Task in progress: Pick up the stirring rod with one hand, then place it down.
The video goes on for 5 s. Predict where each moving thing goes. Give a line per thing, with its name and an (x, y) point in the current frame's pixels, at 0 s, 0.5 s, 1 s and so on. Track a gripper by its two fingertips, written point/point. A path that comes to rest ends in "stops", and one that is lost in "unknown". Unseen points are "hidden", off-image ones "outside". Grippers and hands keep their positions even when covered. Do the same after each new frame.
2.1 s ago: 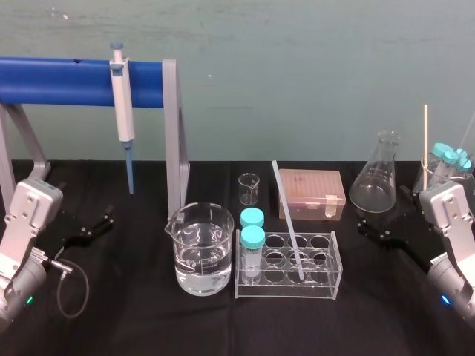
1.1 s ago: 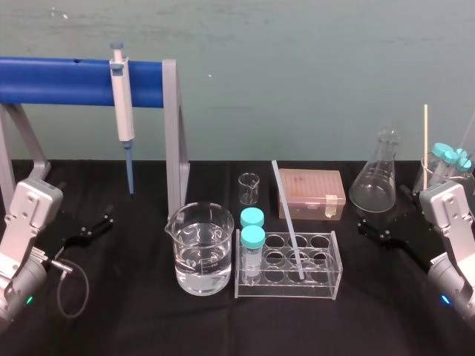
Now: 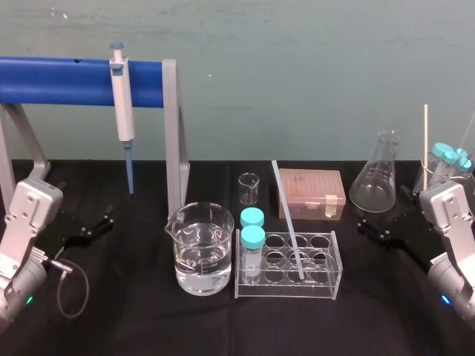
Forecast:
white stirring rod: (288, 220) (288, 220) (288, 220) (288, 220) (288, 220) (288, 220) (288, 220) (288, 220) (289, 219) (289, 206) (305, 179)
robot's right gripper: (357, 211)/(398, 190) (357, 211)/(398, 190) (359, 193)/(400, 178) (303, 181)/(337, 166) (268, 192)/(300, 174) (258, 191)/(290, 174) (257, 191)/(289, 174) (263, 187)/(283, 177) (272, 184)/(277, 181) (275, 179)/(278, 177) (284, 157)/(287, 154)

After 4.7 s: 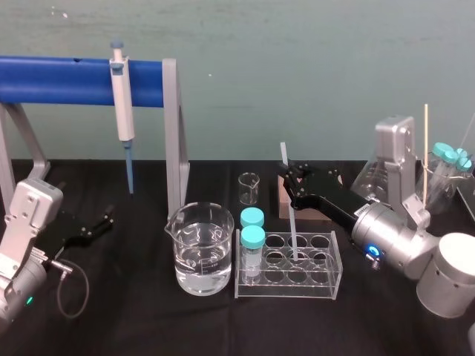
white stirring rod: (289, 201) (316, 164) (339, 134) (347, 130) (355, 127) (354, 127) (353, 127) (351, 127) (350, 128) (328, 149) (311, 175)
robot's right gripper: (277, 166)/(280, 164) (291, 149)/(294, 147) (345, 90)/(349, 88) (353, 89)/(357, 87) (351, 91)/(355, 89) (350, 89)/(354, 87) (348, 90)/(352, 88) (347, 91)/(351, 89) (345, 92)/(350, 90) (323, 112)/(326, 110) (300, 147)/(302, 144)

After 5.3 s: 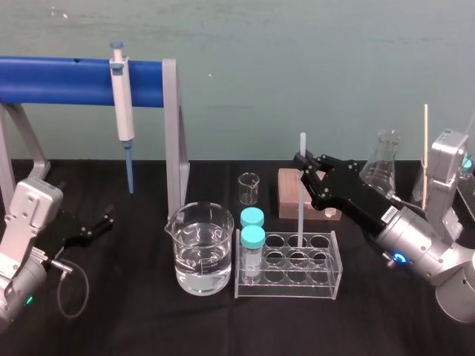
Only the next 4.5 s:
white stirring rod: (301, 190) (297, 202) (297, 210) (294, 215) (291, 219) stops
robot's right gripper: (293, 156)/(296, 154) (287, 168)/(290, 166) (288, 178)/(290, 176) (285, 187)/(288, 185) (282, 187)/(289, 182) (273, 191)/(295, 176) (270, 192)/(301, 171) (343, 171)/(385, 159) (347, 193)/(389, 184) (347, 190)/(389, 181)

